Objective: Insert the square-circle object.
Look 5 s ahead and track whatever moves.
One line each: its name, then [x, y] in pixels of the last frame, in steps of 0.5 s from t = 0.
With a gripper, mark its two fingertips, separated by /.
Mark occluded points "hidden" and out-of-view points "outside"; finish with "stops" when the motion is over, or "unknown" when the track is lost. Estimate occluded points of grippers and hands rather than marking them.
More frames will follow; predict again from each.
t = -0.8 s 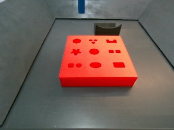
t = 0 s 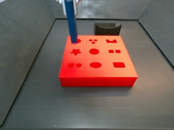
blue two-pronged square-circle peg: [72, 22] [72, 33] [73, 45] [72, 45] [72, 46] [71, 48] [73, 50] [72, 51] [75, 52] [71, 52] [76, 60]
gripper: [79, 14]/[64, 15] [80, 36]/[66, 35] [79, 42]/[67, 39] [77, 44]/[69, 38] [73, 46]/[70, 39] [70, 50]/[70, 42] [72, 50]/[73, 42] [71, 51]/[73, 44] [74, 52]/[75, 45] [70, 53]/[72, 45] [75, 60]/[76, 52]

